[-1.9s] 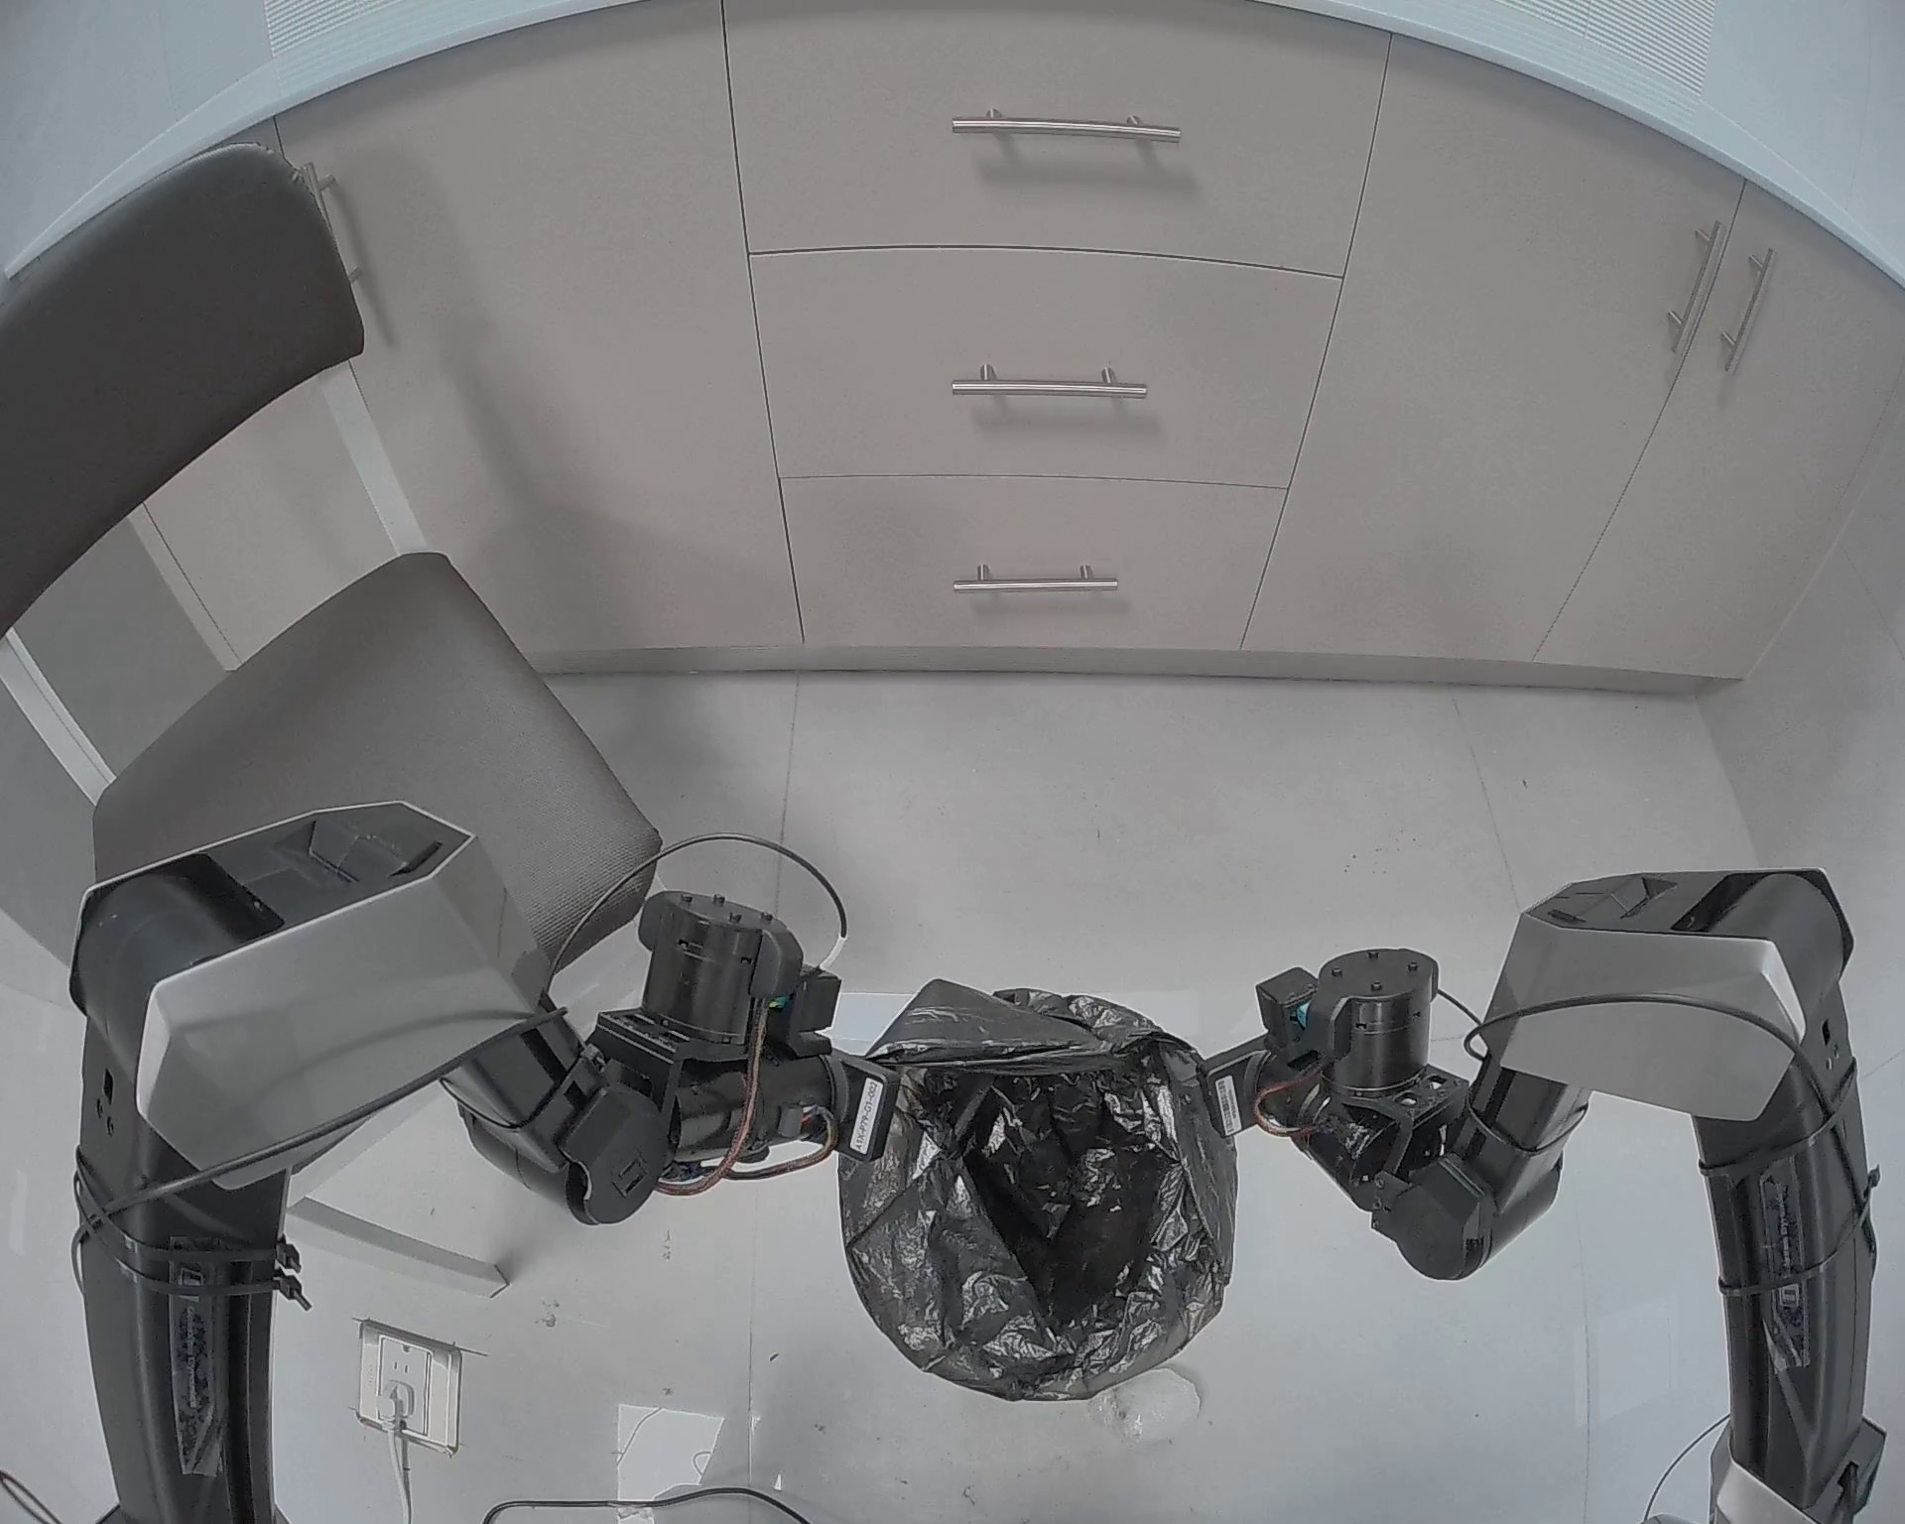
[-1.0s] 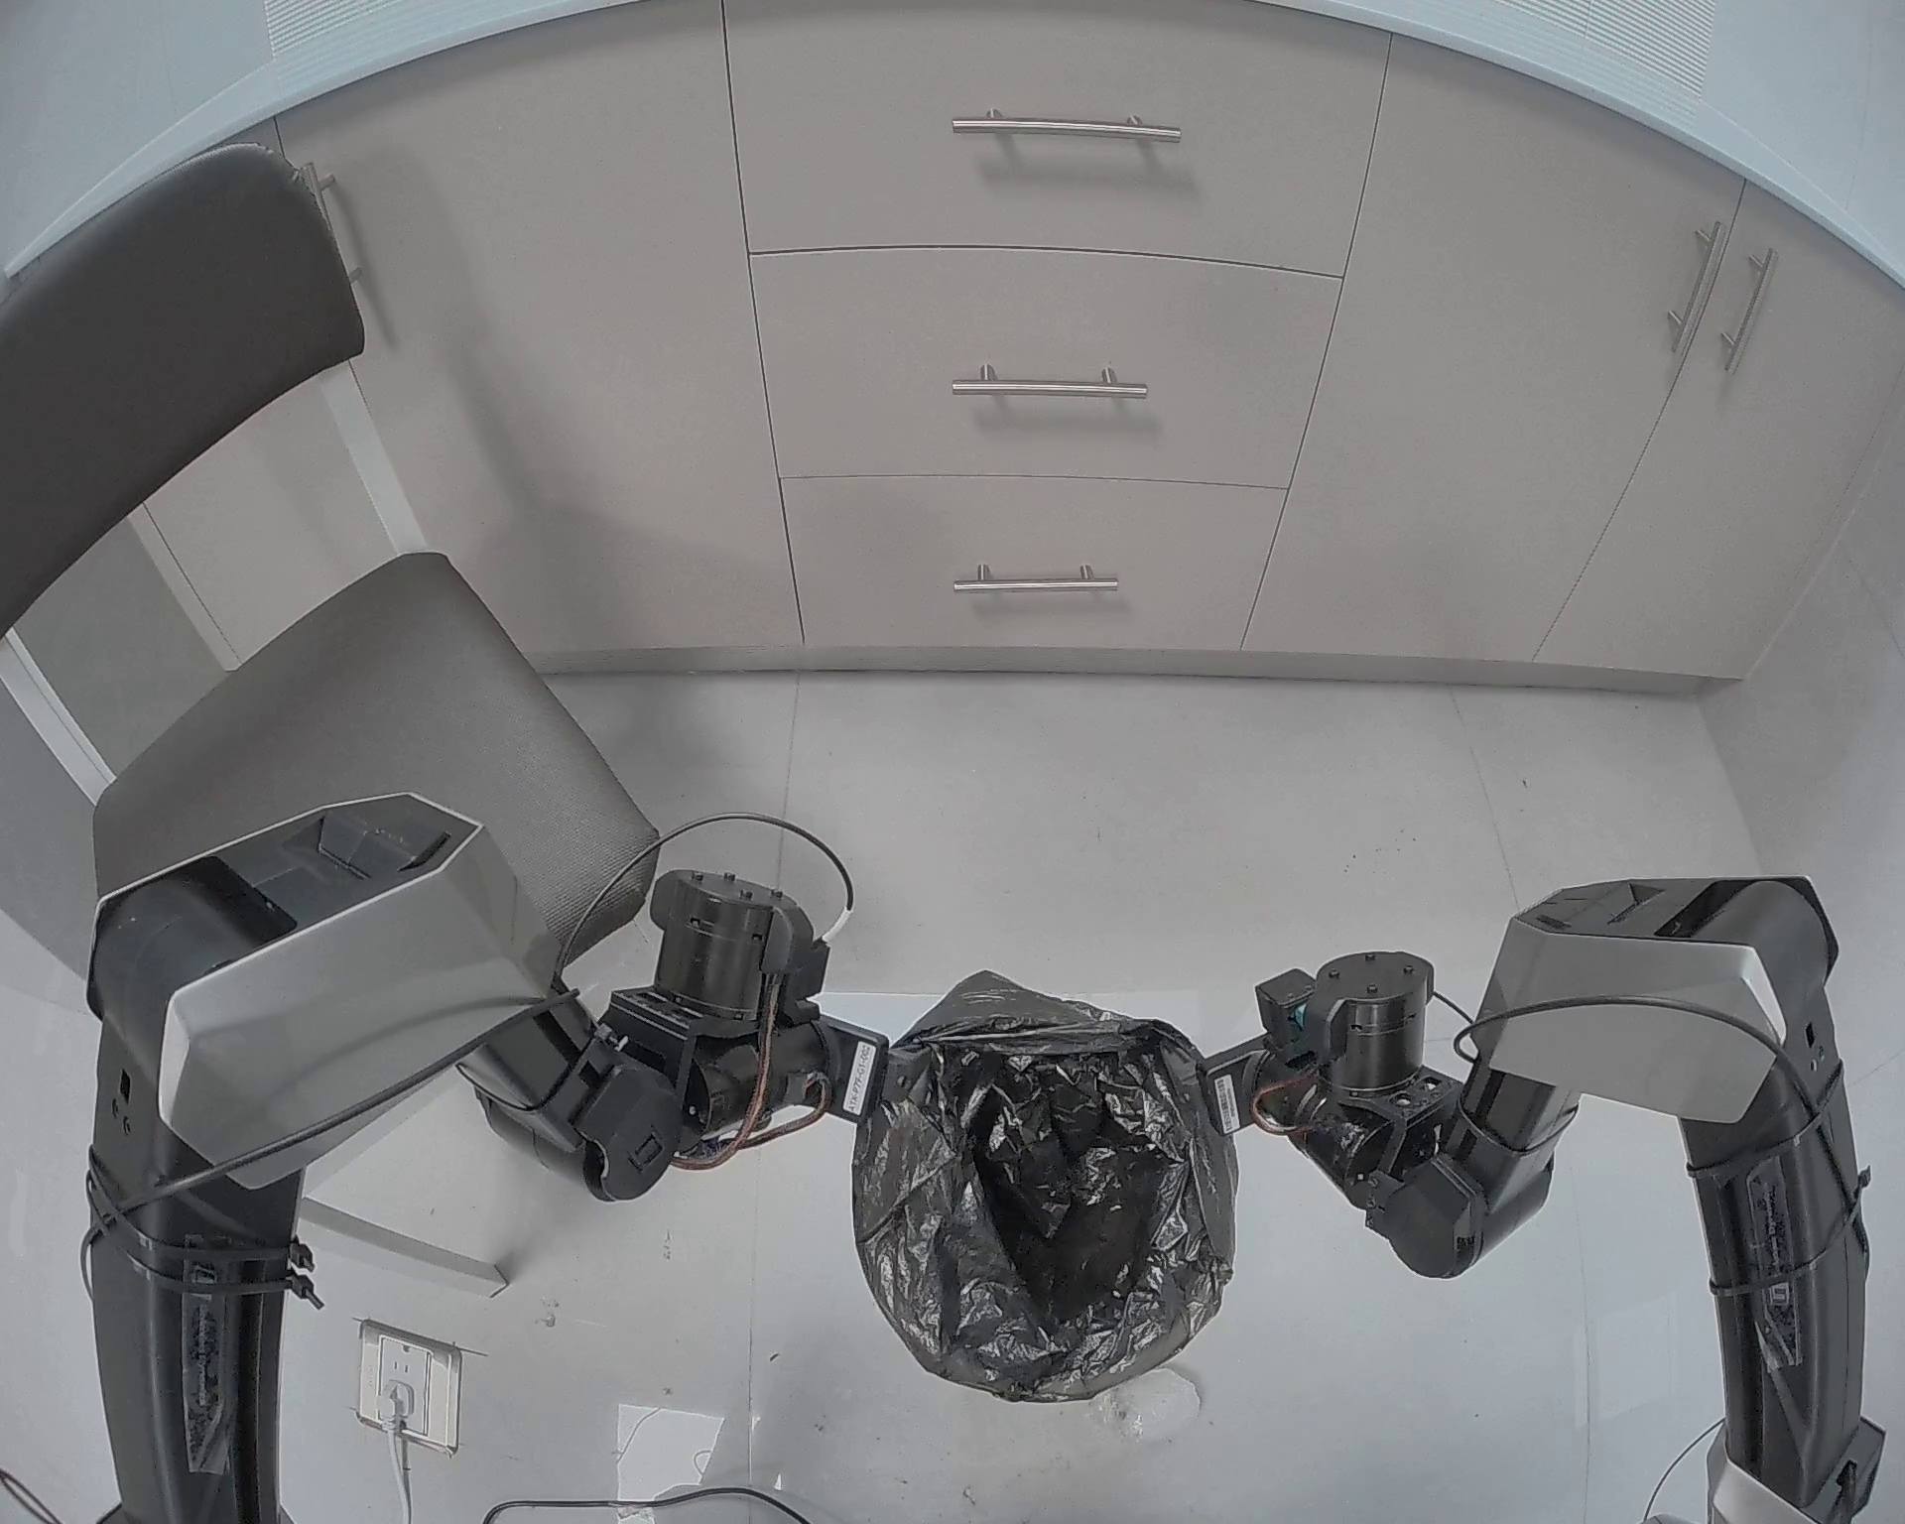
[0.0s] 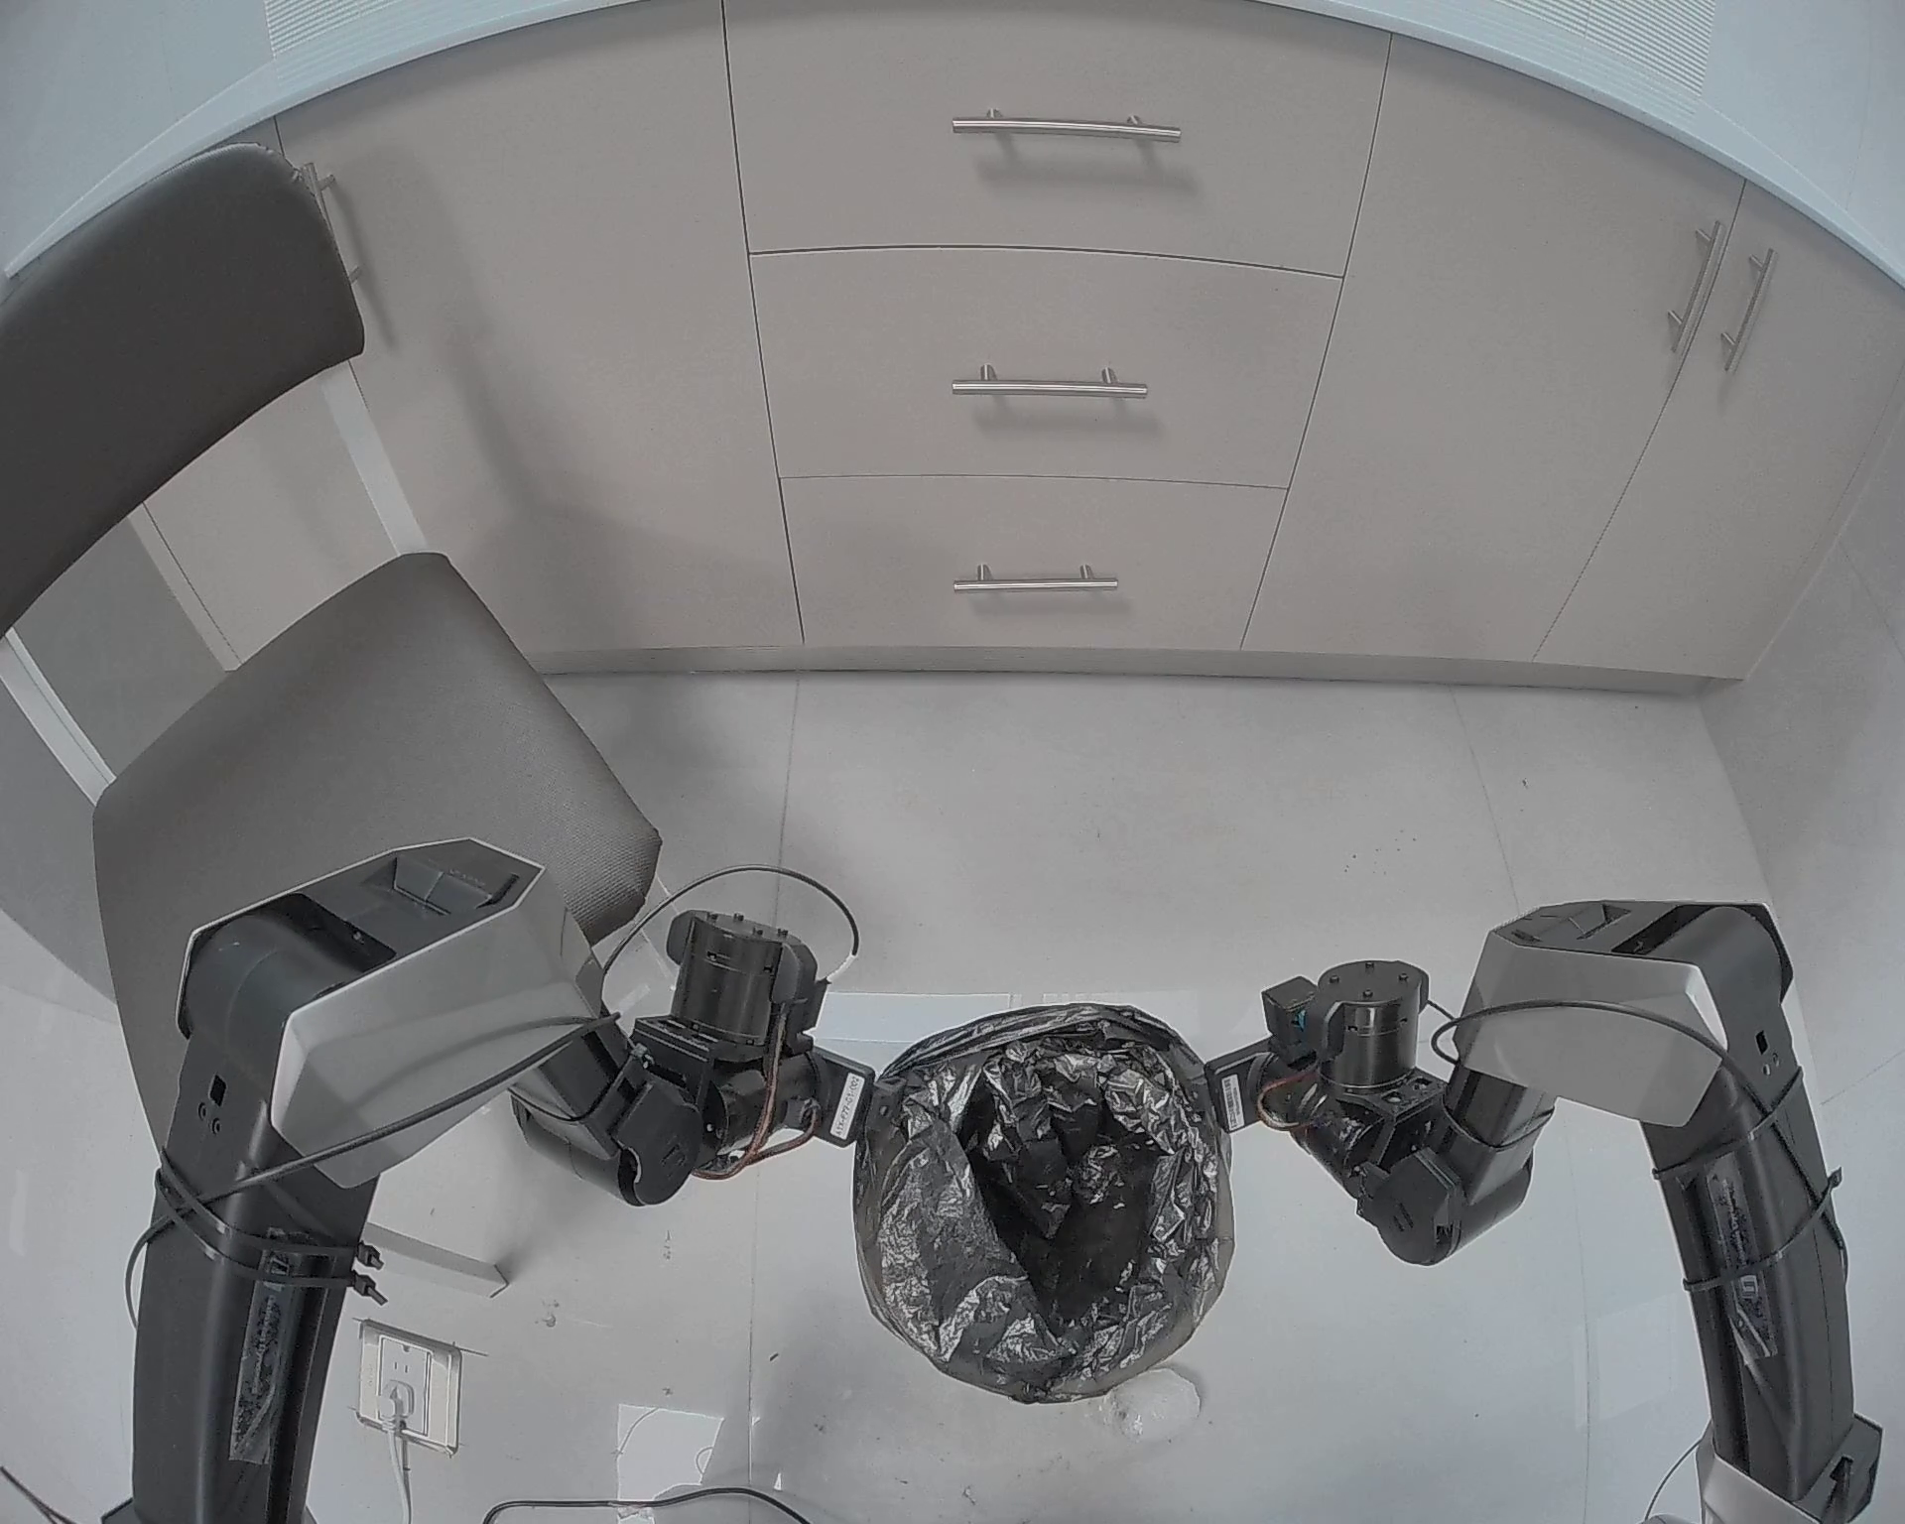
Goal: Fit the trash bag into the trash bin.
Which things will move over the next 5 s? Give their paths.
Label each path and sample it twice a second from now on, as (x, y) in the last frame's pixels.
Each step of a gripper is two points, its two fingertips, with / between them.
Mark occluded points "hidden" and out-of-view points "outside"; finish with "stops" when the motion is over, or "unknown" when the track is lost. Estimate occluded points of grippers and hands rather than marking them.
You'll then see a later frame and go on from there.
robot's left gripper: (774, 1036)/(896, 1084) (781, 1094)/(899, 1144) (784, 1097)/(903, 1142) (763, 1155)/(886, 1205) (834, 1178)/(964, 1232) (843, 1184)/(969, 1234) (832, 1179)/(964, 1217) (830, 1153)/(968, 1191) (830, 1159)/(966, 1196) (829, 1166)/(964, 1203) (810, 1145)/(951, 1186)
robot's right gripper: (1186, 1041)/(1303, 995) (1195, 1056)/(1309, 1009) (1205, 1055)/(1320, 1010) (1218, 1126)/(1332, 1066) (1171, 1187)/(1281, 1122) (1184, 1194)/(1291, 1135) (1148, 1164)/(1259, 1102) (1057, 1128)/(1171, 1062) (1026, 1096)/(1140, 1034) (1035, 1088)/(1149, 1028) (1089, 1125)/(1214, 1057)

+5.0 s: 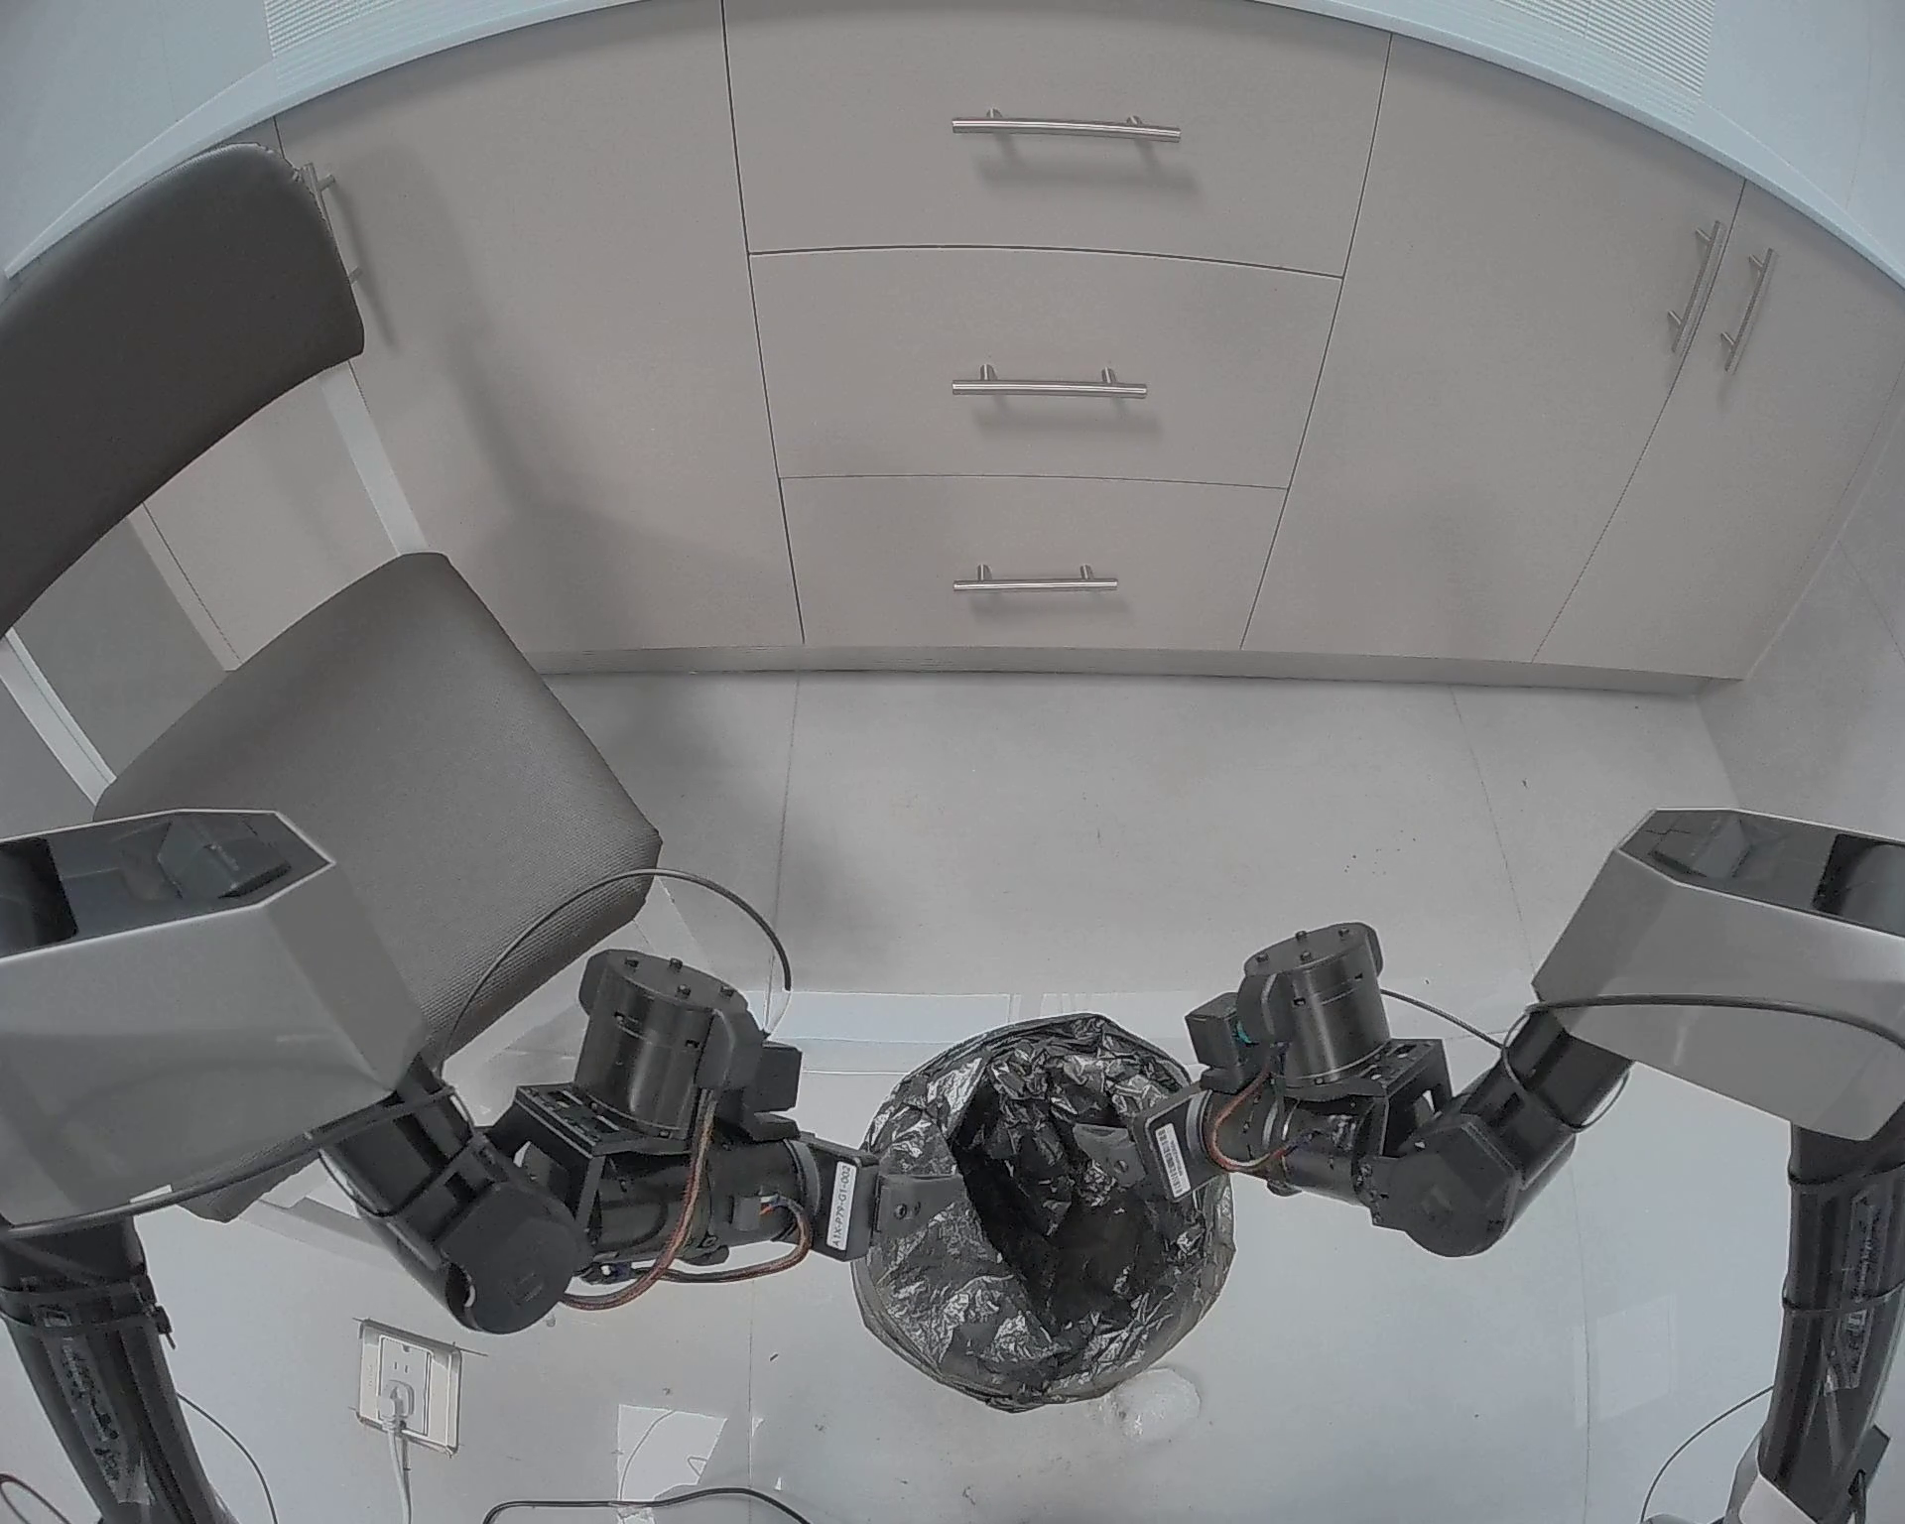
black trash bag: (1045, 1211) (1043, 1190) (1040, 1160) (1033, 1095) (1040, 1094) (1060, 1095) (1083, 1098) stops
round trash bin: (1045, 1214) (1043, 1193) (1040, 1163) (1033, 1098) (1040, 1097) (1060, 1098) (1083, 1101) stops
clear plastic cup: (1149, 1402) (1147, 1385) (1145, 1361) (1140, 1307) (1147, 1305) (1164, 1306) (1182, 1310) stops
robot's left gripper: (810, 1145)/(951, 1186) (731, 1167)/(875, 1218) (723, 1172)/(868, 1224) (723, 1174)/(868, 1226) (726, 1177)/(869, 1228) (734, 1161)/(877, 1212) (734, 1169)/(876, 1220) (731, 1169)/(872, 1216) (728, 1172)/(867, 1217) (733, 1180)/(870, 1223) (737, 1187)/(872, 1230)
robot's right gripper: (1089, 1125)/(1214, 1057) (1109, 1052)/(1245, 1003) (1136, 1036)/(1268, 995) (1137, 1043)/(1268, 1003) (1185, 1015)/(1308, 985) (1184, 1020)/(1308, 990) (1276, 975)/(1394, 950) (1312, 939)/(1415, 897) (1298, 925)/(1389, 872) (1286, 1138)/(1365, 1083) (1267, 1269)/(1343, 1211)

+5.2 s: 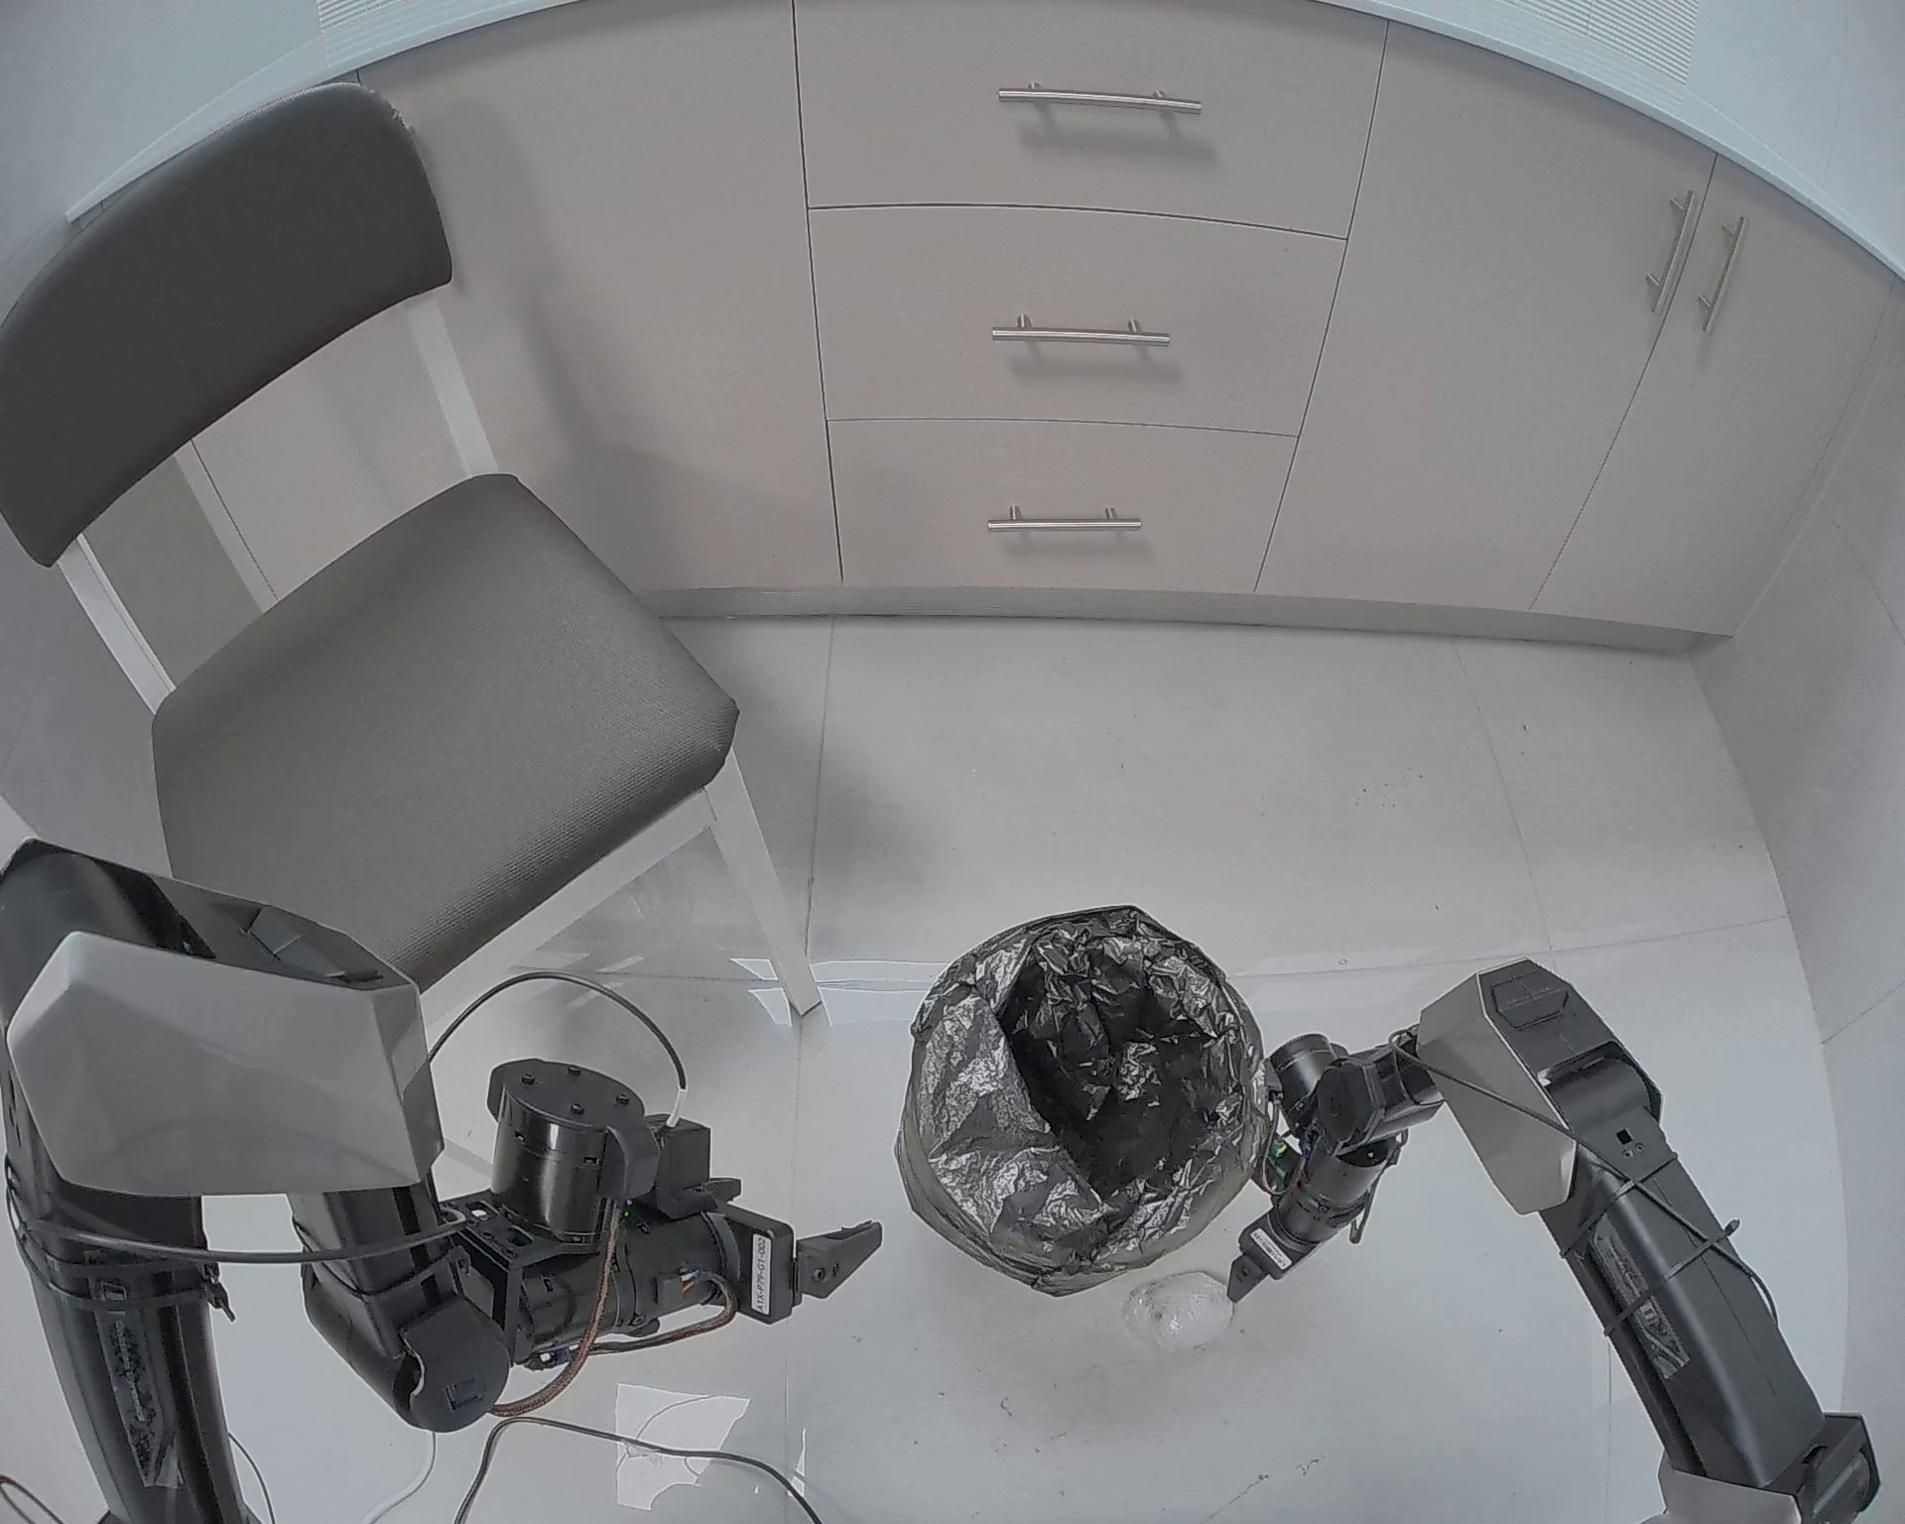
black trash bag: (1083, 1098) (1081, 1098) (1039, 1098) (1015, 1104) (1011, 1103) (1003, 1101) (996, 1099) stops
round trash bin: (1083, 1101) (1081, 1101) (1039, 1101) (1015, 1107) (1011, 1106) (1003, 1104) (996, 1102) stops
robot's right gripper: (1244, 1290)/(1321, 1231) (1228, 1336)/(1314, 1286) (1172, 1316)/(1271, 1282) (1151, 1318)/(1256, 1294) (1153, 1340)/(1260, 1317) (1129, 1303)/(1233, 1284) (1118, 1272)/(1222, 1250) (1129, 1294)/(1233, 1268) (1127, 1297)/(1230, 1268) (1139, 1298)/(1225, 1272) (1178, 1287)/(1182, 1286)

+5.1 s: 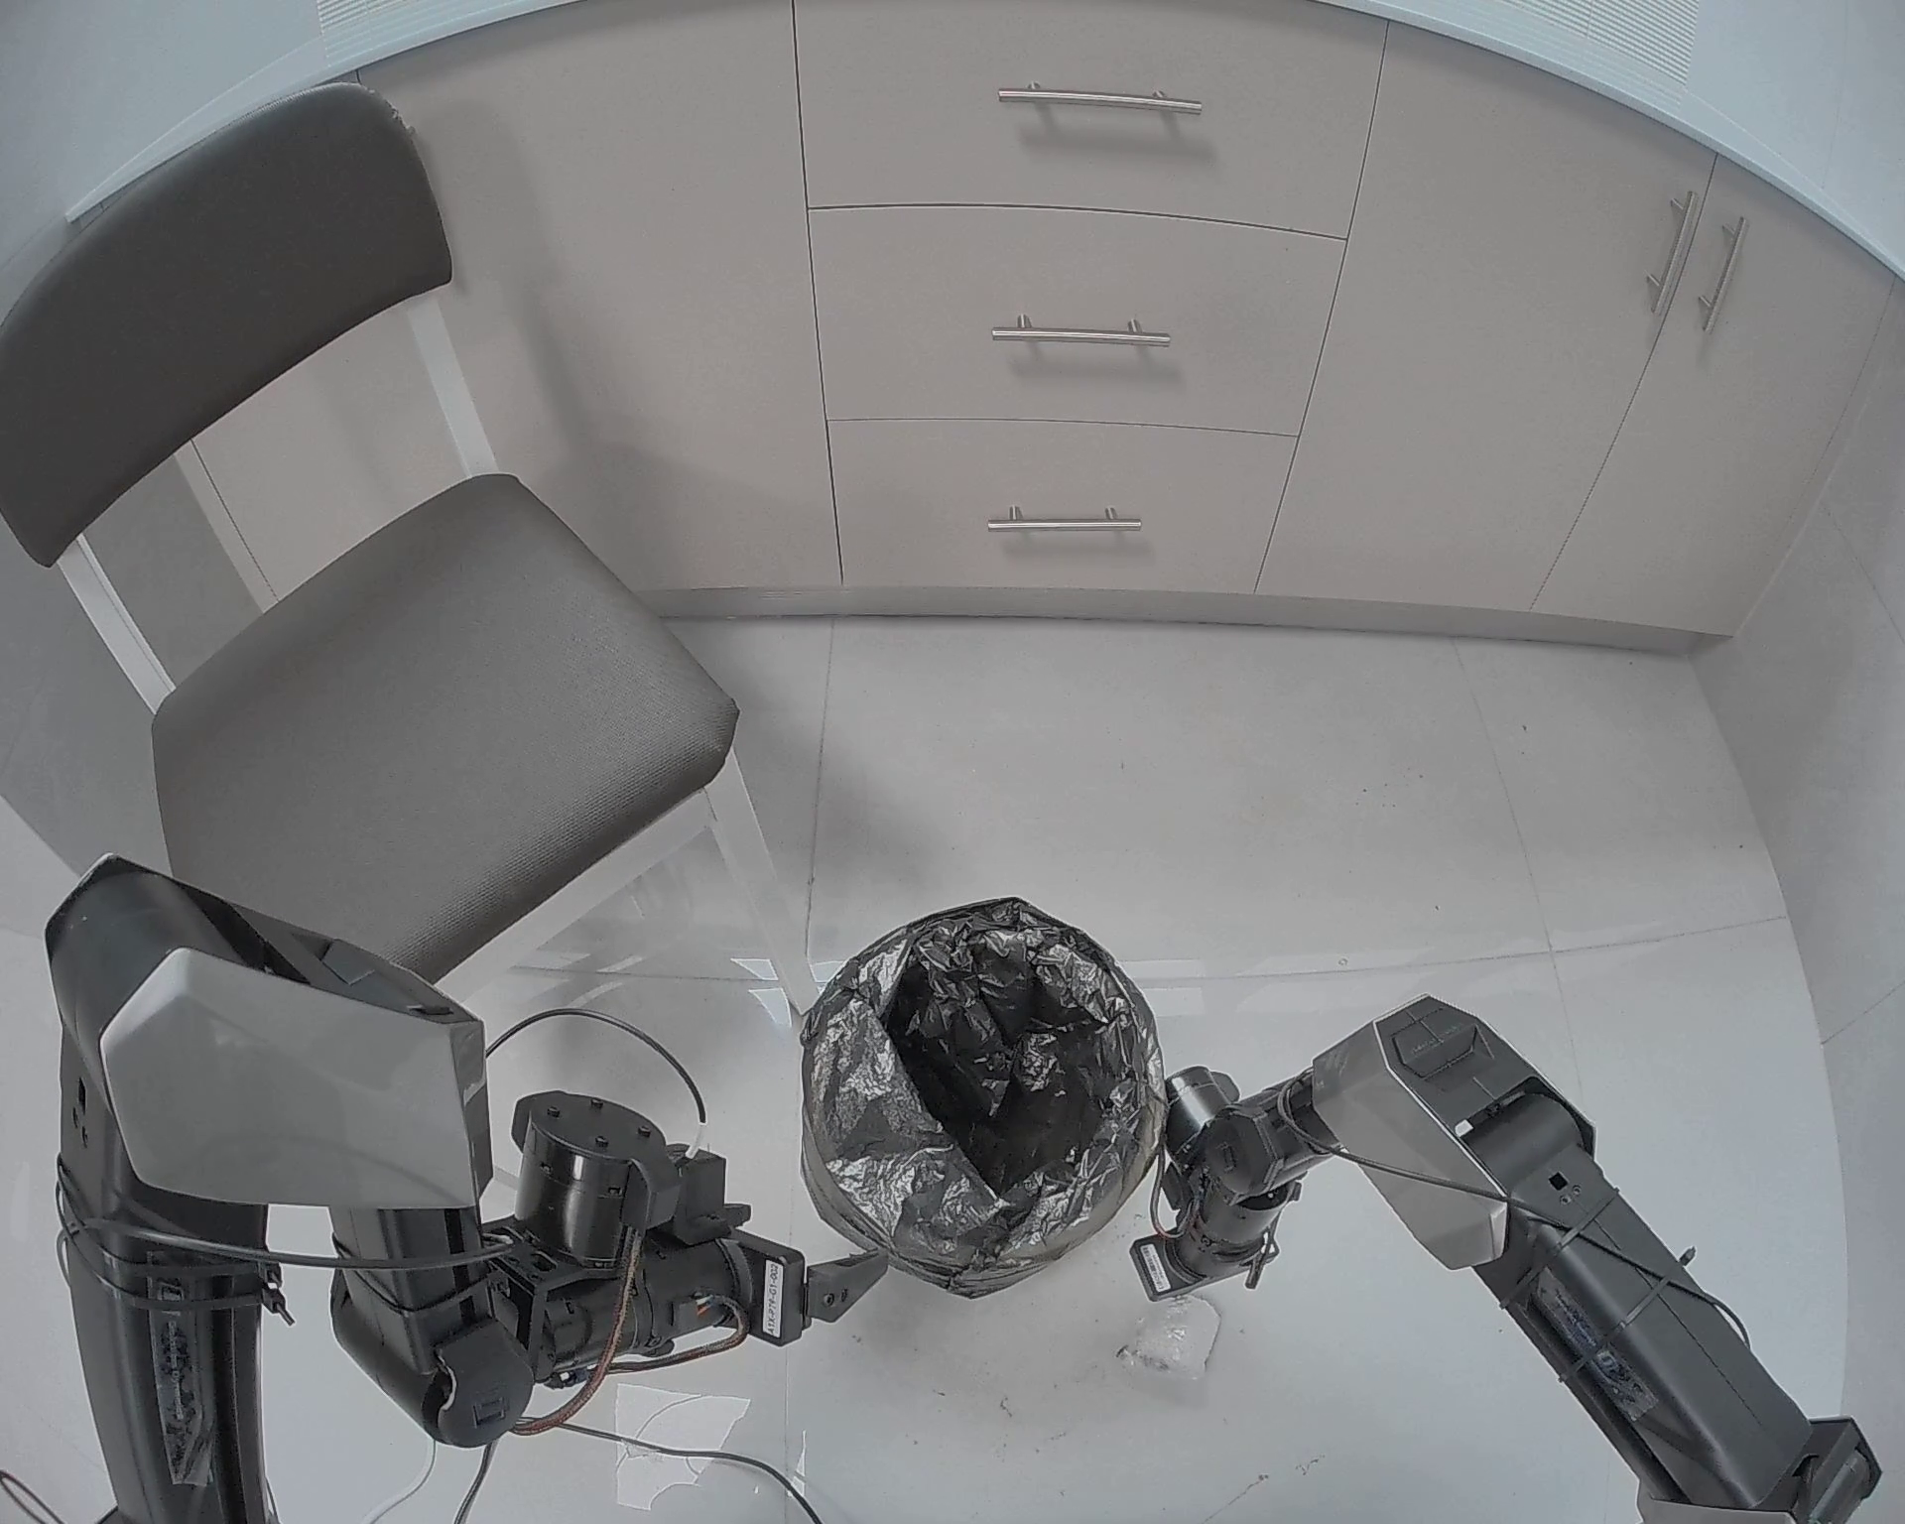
black trash bag: (982, 1095) (982, 1095) (982, 1095) (976, 1095) (970, 1092) (970, 1078) (968, 1027) (964, 980) stops
round trash bin: (982, 1098) (982, 1098) (982, 1098) (976, 1098) (970, 1095) (970, 1081) (968, 1031) (964, 986) stops
clear plastic cup: (1173, 1339) (1179, 1354) (1158, 1354) (1158, 1345) (1153, 1349) (1155, 1340) (1152, 1294) (1148, 1254) (1146, 1250) (1147, 1253) (1162, 1268)
robot's right gripper: (1180, 1287)/(1184, 1286) (1158, 1319)/(1242, 1283) (1141, 1335)/(1236, 1290) (1125, 1362)/(1221, 1317) (1122, 1334)/(1218, 1293) (1123, 1333)/(1219, 1292) (1122, 1332)/(1218, 1292) (1109, 1293)/(1204, 1254) (1102, 1244)/(1198, 1204) (1102, 1261)/(1197, 1219) (1138, 1247)/(1156, 1239)

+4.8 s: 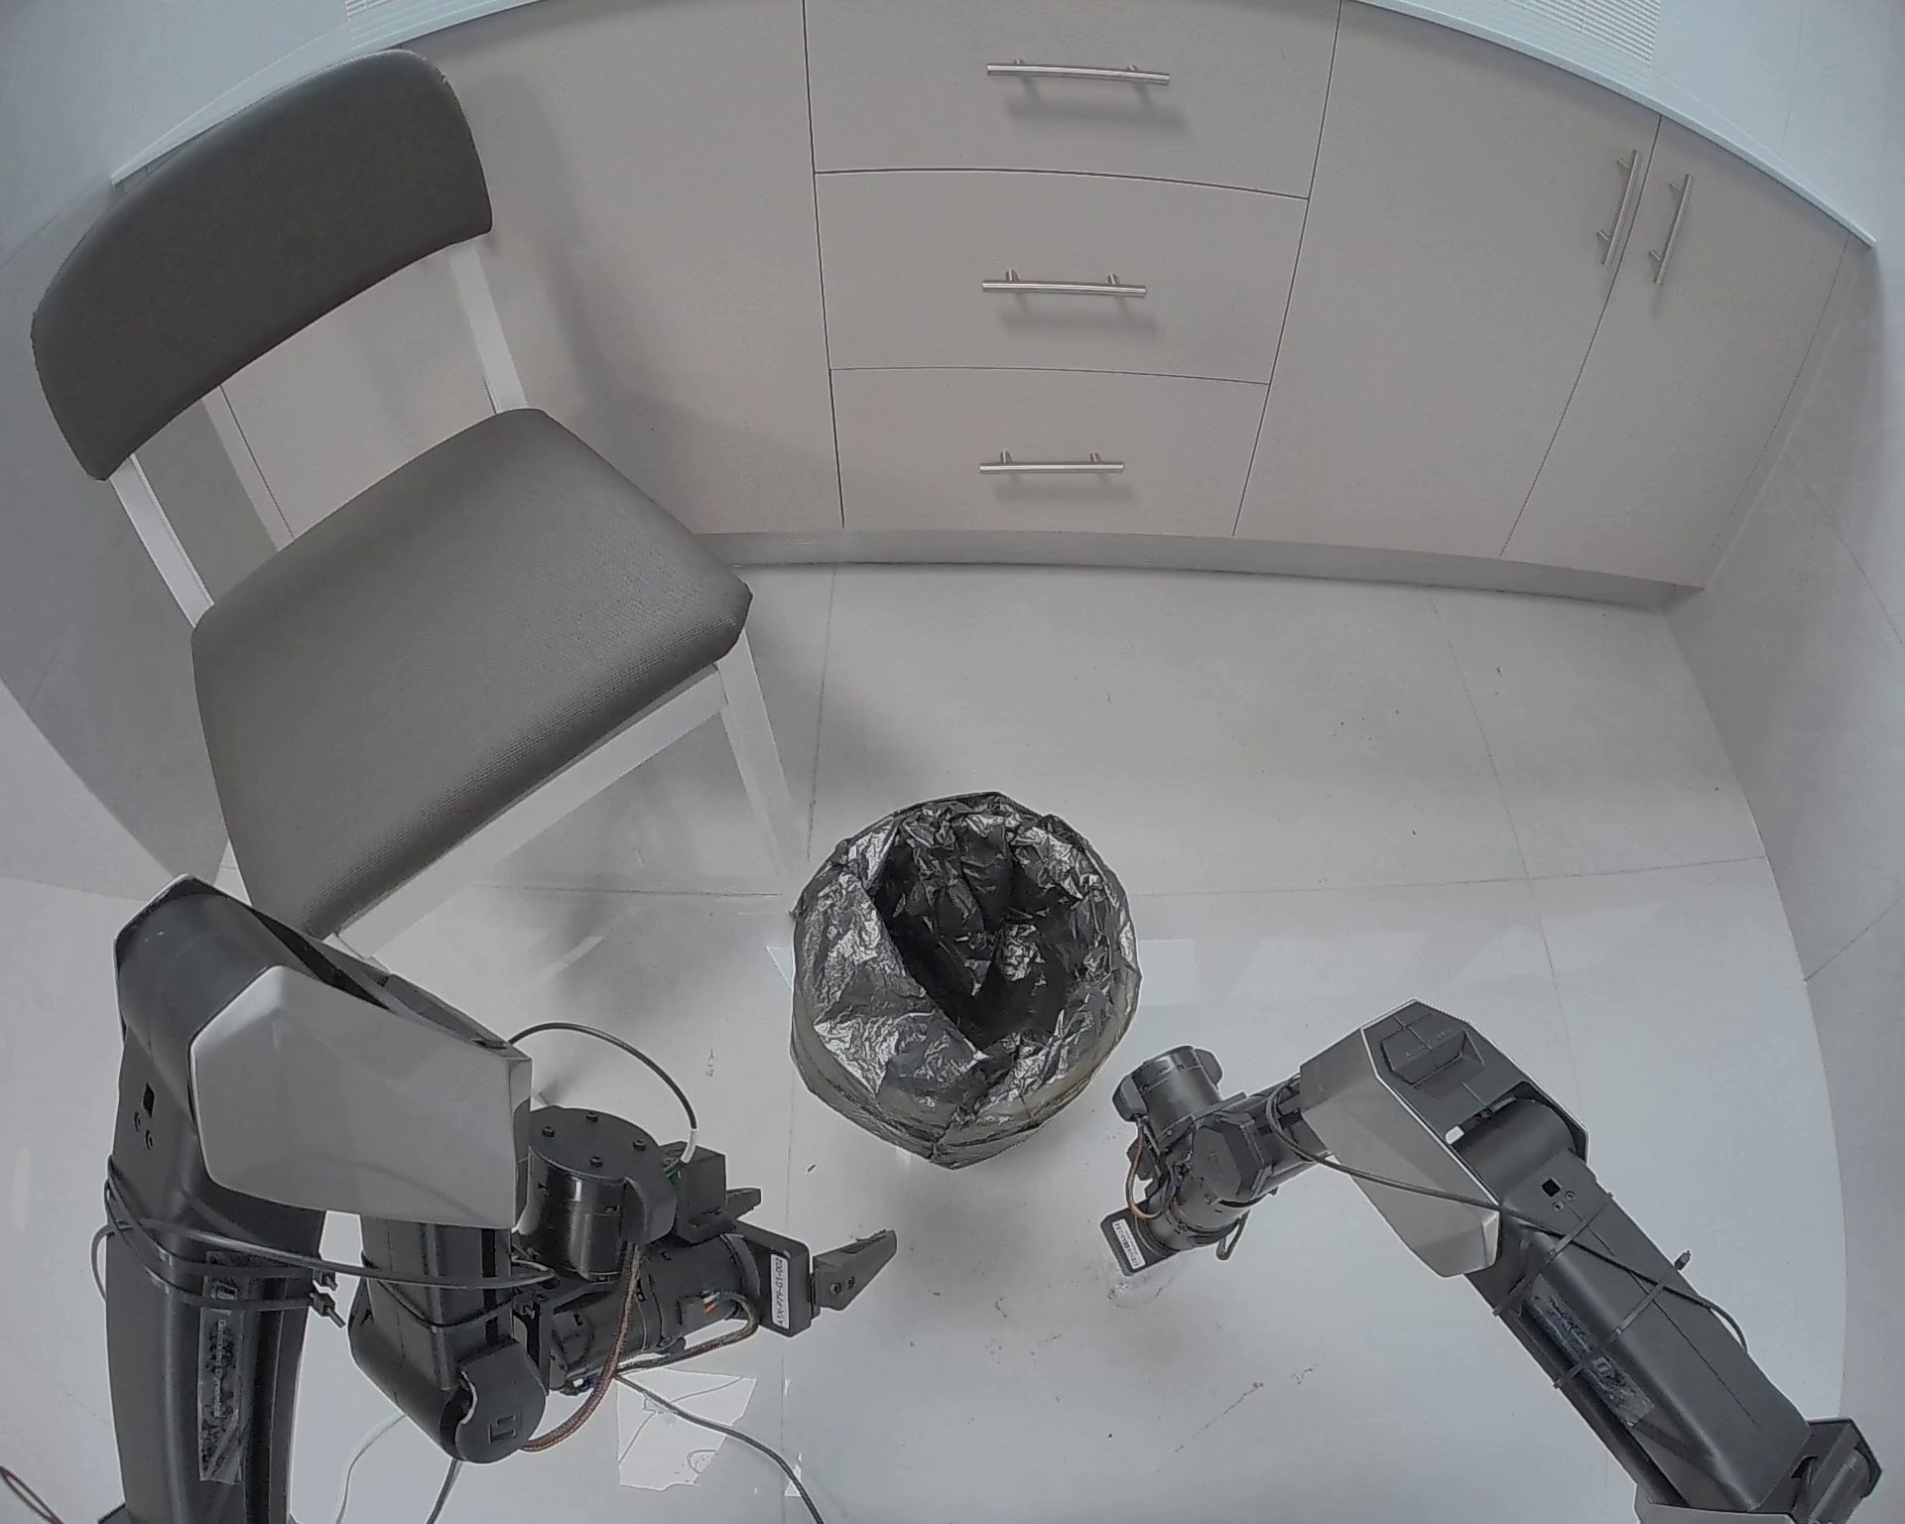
black trash bag: (964, 976) (964, 976) (964, 976) (964, 976) (964, 989) (969, 1060) (972, 1122) (973, 1143) stops
round trash bin: (964, 982) (964, 982) (964, 982) (964, 982) (964, 995) (969, 1063) (972, 1125) (973, 1146) stops
clear plastic cup: (1149, 1256) (1181, 1286) (1199, 1175) (1214, 1029) (1108, 979) (1022, 1003) (1000, 1065) (992, 1113) (994, 1148) (996, 1183) (997, 1197)
robot's left gripper: (756, 1202)/(886, 1243) (756, 1201)/(886, 1237) (753, 1180)/(889, 1218) (748, 1156)/(889, 1198) (745, 1148)/(886, 1190) stops
robot's right gripper: (1136, 1248)/(1157, 1239) (1163, 1258)/(1182, 1250) (1266, 1270)/(1286, 1259) (1280, 1037)/(1303, 1026) (1059, 910)/(1087, 894) (1015, 956)/(1042, 940) (1003, 1024)/(1028, 1008) (980, 1077)/(1004, 1060) (931, 1124)/(1047, 1039) (927, 1129)/(1050, 1040) (939, 1108)/(1063, 1019)

